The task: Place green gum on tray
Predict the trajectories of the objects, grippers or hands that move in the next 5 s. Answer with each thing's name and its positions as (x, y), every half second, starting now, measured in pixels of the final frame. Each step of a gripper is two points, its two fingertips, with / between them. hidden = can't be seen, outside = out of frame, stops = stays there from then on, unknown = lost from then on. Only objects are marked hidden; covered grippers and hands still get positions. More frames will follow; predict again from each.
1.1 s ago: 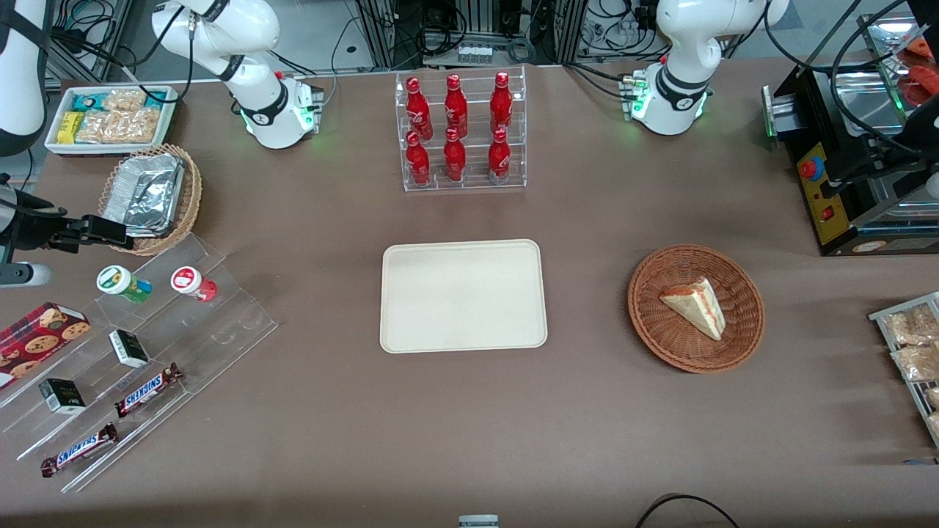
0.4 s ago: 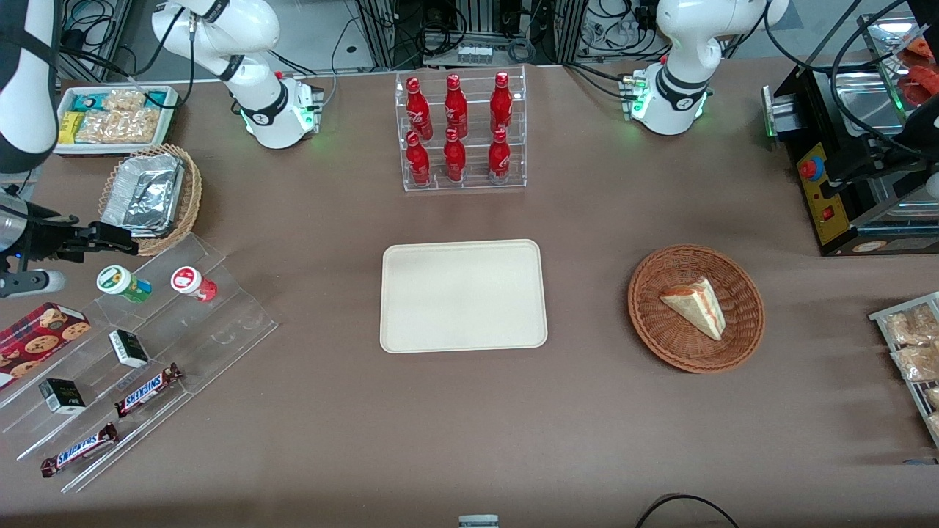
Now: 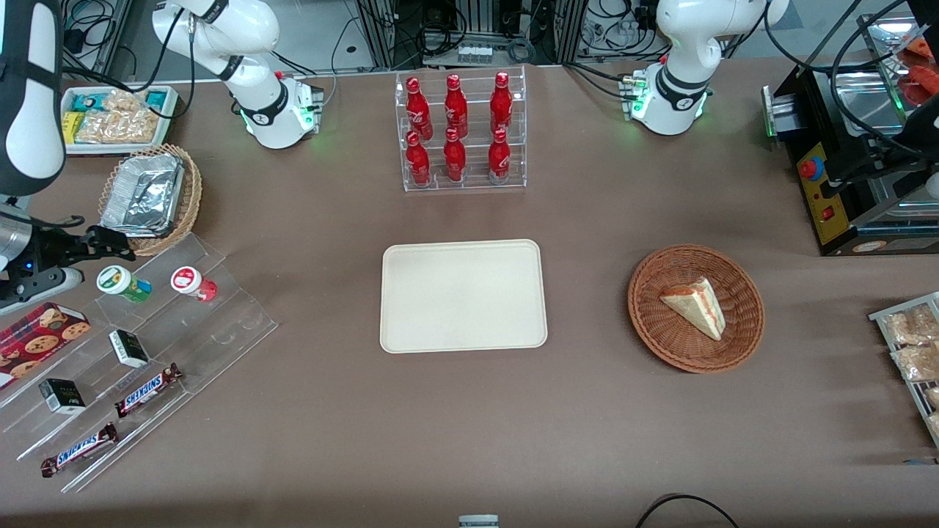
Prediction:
green gum bottle with white lid: (125, 283) (125, 283) (125, 283) (125, 283) (125, 283) (126, 280) (206, 286) (309, 285) (396, 290) hidden hidden
gripper: (86, 276)/(133, 257) (77, 294)/(116, 261) (88, 296)/(125, 264) (100, 295)/(135, 265) (106, 290)/(128, 271) (104, 288)/(128, 267) (184, 290)/(209, 273) (287, 283)/(312, 272) (382, 289)/(407, 284) (425, 287)/(450, 285) (448, 284)/(472, 283)

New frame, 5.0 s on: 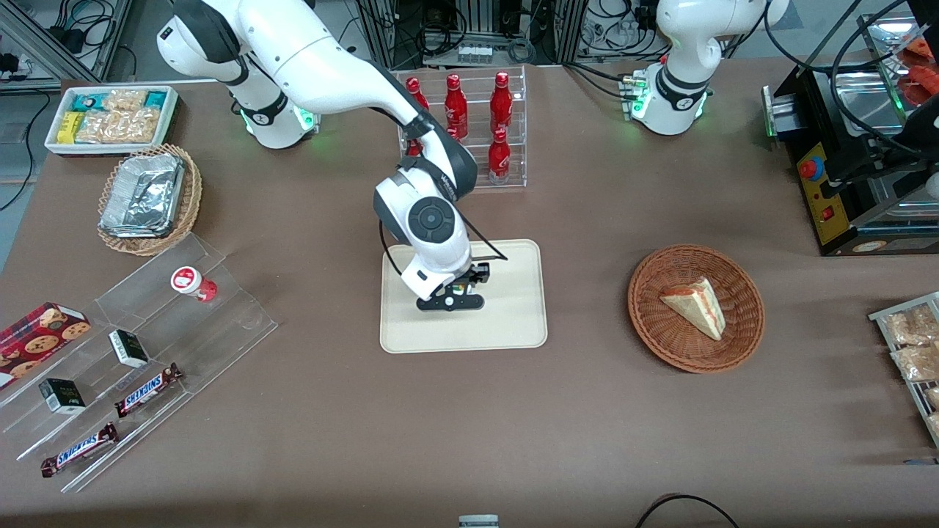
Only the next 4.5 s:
gripper: (449, 284)/(473, 283) (455, 285)/(479, 284) (454, 288)/(478, 286) (445, 289)/(483, 286) (445, 289)/(483, 286) (432, 271)/(472, 267) (381, 247)/(426, 238) (338, 255)/(384, 240) (242, 282)/(289, 274) (163, 276)/(209, 271)

